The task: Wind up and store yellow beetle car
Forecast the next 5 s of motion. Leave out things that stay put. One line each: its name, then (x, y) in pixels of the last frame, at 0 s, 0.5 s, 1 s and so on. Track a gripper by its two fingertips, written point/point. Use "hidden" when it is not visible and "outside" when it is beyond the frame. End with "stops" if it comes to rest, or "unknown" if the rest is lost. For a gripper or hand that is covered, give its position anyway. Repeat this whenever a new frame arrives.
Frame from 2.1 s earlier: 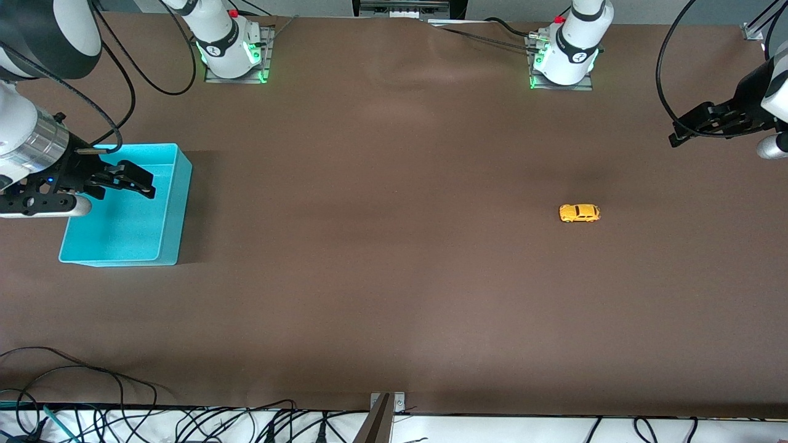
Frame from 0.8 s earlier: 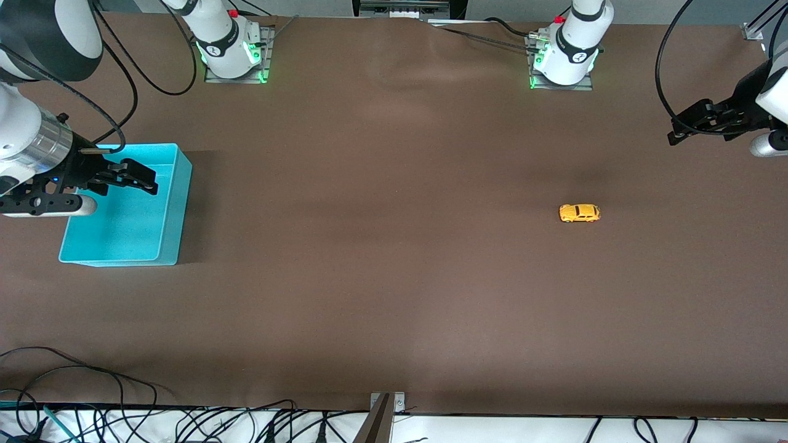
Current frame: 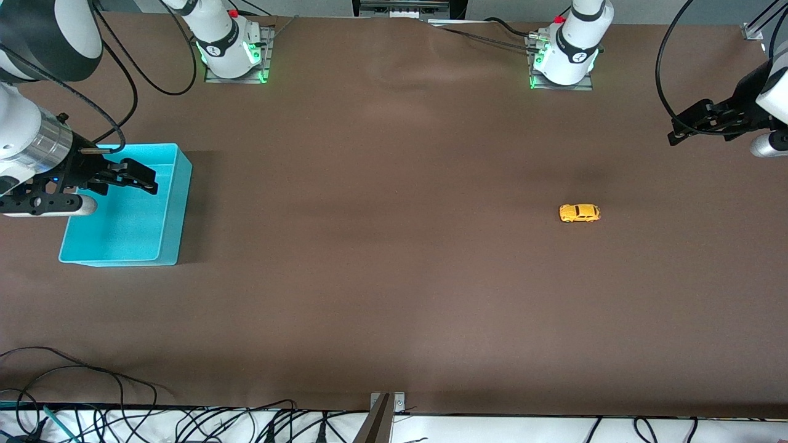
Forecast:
robot's left gripper: (673, 139)/(723, 135) (673, 139)/(722, 136) (673, 140)/(722, 136) (672, 140)/(722, 136) (672, 140)/(722, 136) (673, 140)/(722, 136) (672, 139)/(722, 135) (671, 138)/(720, 134) (667, 163)/(711, 157) (655, 165)/(696, 158) (630, 183)/(668, 177)
robot's right gripper: (108, 191)/(153, 190) (106, 191)/(151, 190) (101, 190)/(147, 190) (101, 190)/(147, 190) (101, 190)/(146, 190) (101, 189)/(147, 188) (106, 189)/(153, 187) (131, 187)/(180, 182) (128, 187)/(177, 181) (126, 191)/(174, 187) (124, 191)/(172, 189)

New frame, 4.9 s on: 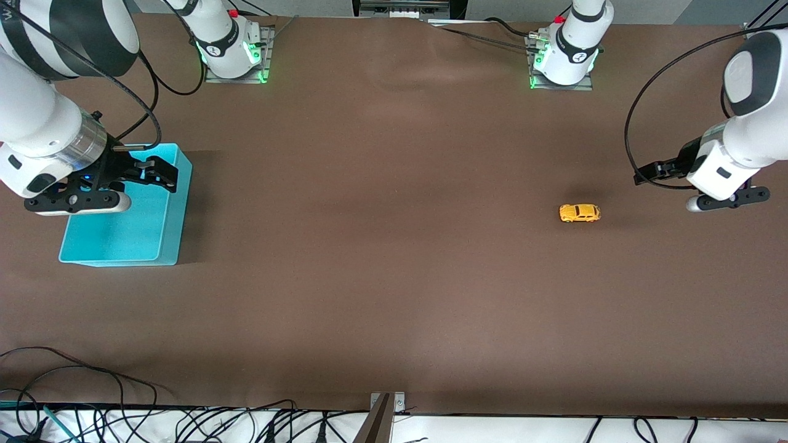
yellow toy beetle car: (580, 213) (580, 213) (580, 213) (580, 213) (580, 213) (580, 213) (580, 213) (580, 212) (580, 212) (587, 212) (609, 212)
robot's left gripper: (637, 179)/(676, 173) (616, 187)/(651, 182) (601, 189)/(635, 186) (595, 176)/(626, 191) (587, 176)/(608, 202) (581, 187)/(592, 216) (579, 191)/(584, 221) (578, 201)/(581, 219) (579, 204)/(581, 218) (586, 204)/(587, 218) (606, 204)/(609, 218)
robot's right gripper: (124, 190)/(171, 188) (119, 193)/(166, 193) (113, 194)/(161, 194) (106, 194)/(153, 195) (103, 196)/(149, 199) (101, 197)/(148, 200) (96, 197)/(143, 201) (90, 196)/(136, 202) stops

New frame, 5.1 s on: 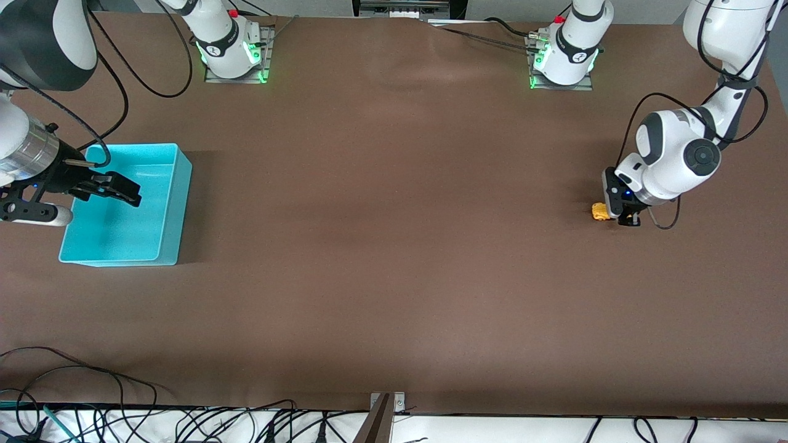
yellow toy beetle car: (612, 212) (624, 211) (636, 211) (638, 210) (598, 212) (528, 213) (485, 214) (476, 214) stops
robot's left gripper: (611, 204)/(613, 218) (637, 202)/(640, 216) (641, 202)/(643, 216) (641, 203)/(644, 220) (643, 199)/(648, 229) (642, 199)/(648, 228) (643, 201)/(649, 230) (643, 202)/(648, 231) (646, 204)/(652, 234) (666, 204)/(676, 235) (699, 183)/(716, 216)
robot's right gripper: (90, 197)/(136, 202) (91, 197)/(137, 202) (93, 199)/(139, 204) (93, 199)/(139, 205) (93, 199)/(139, 205) (93, 199)/(139, 205) (94, 201)/(140, 206) (104, 202)/(149, 206) (196, 193)/(240, 197) (286, 186)/(328, 176) (362, 190)/(392, 164)

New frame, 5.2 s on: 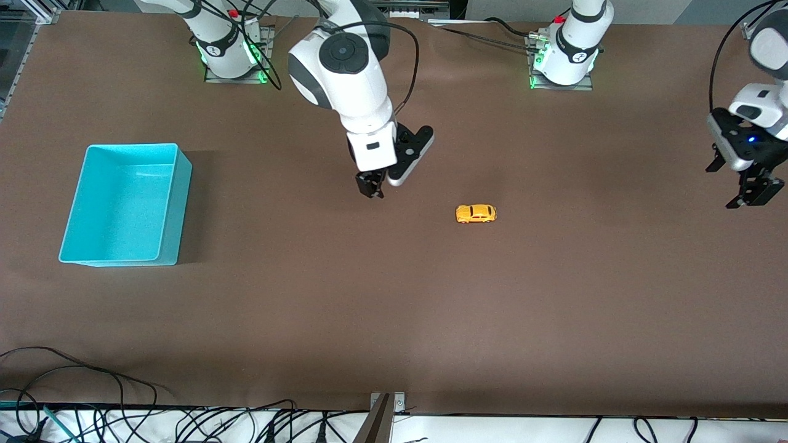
robot's left gripper: (713, 173)/(732, 206) (770, 142)/outside (741, 147)/(785, 176) (718, 156)/(765, 175) (712, 159)/(760, 175) (678, 151)/(726, 162) (676, 138)/(726, 145) (674, 133)/(721, 139) (673, 132)/(721, 136) (674, 132)/(722, 136) (680, 133)/(728, 136)
robot's right gripper: (379, 195)/(402, 165) (427, 197)/(438, 166) (457, 199)/(464, 170) (466, 207)/(471, 180) (469, 221)/(474, 194) (472, 223)/(476, 197) (471, 225)/(476, 199) stops

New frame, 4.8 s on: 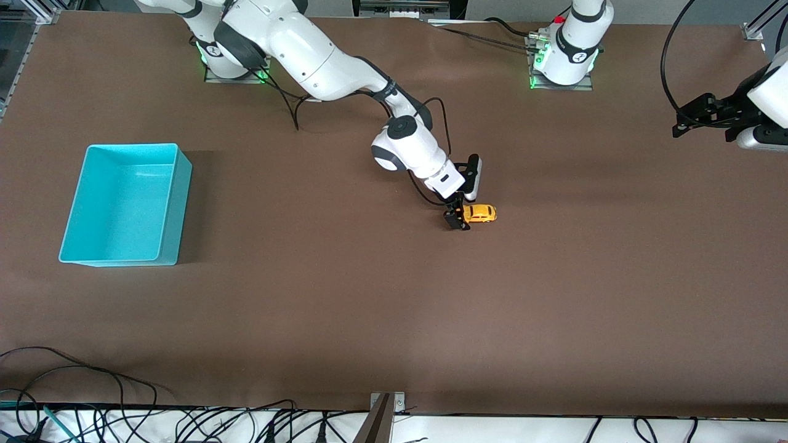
yellow toy beetle car: (475, 214) (477, 214) (480, 216) (483, 210) (453, 205) (389, 203) (309, 202) (235, 204) (168, 204) (137, 192) (128, 181)
robot's left gripper: (677, 132)/(724, 136) (688, 133)/(735, 136) (688, 135)/(735, 137) (689, 135)/(737, 137) (702, 125)/(753, 127) (694, 127)/(744, 130) (696, 128)/(747, 131) (688, 127)/(739, 132) stops
robot's right gripper: (467, 227)/(472, 202) (472, 221)/(475, 207) (474, 222)/(478, 209) (476, 219)/(482, 205) (450, 205)/(460, 190) (376, 201)/(391, 186) (293, 201)/(311, 188) (207, 201)/(227, 188) (151, 208)/(168, 194) (118, 200)/(133, 187) (116, 183)/(131, 172)

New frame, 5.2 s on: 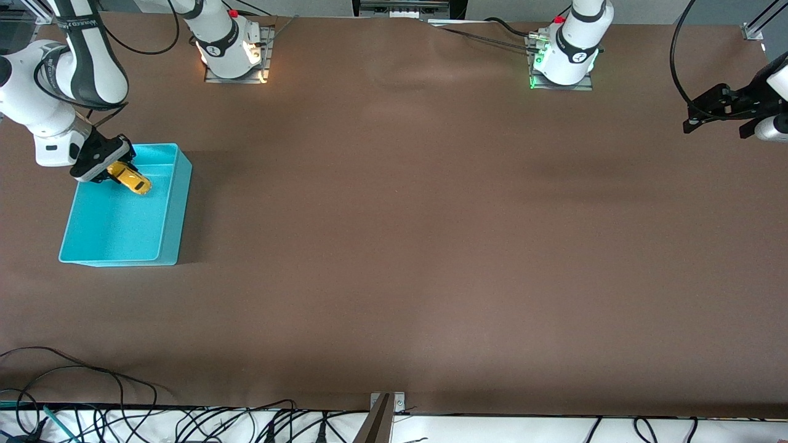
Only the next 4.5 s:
yellow toy beetle car: (129, 177) (131, 180) (131, 186) (126, 194) (125, 197) (126, 201) (133, 200) (141, 199) stops
robot's right gripper: (119, 181)/(133, 170) (122, 182)/(137, 172) (124, 188)/(139, 178) (118, 197)/(133, 187) (115, 199)/(130, 188) (120, 205)/(133, 194) (124, 201)/(137, 191) (133, 201)/(145, 191) (132, 201)/(147, 189) (118, 217)/(140, 198)

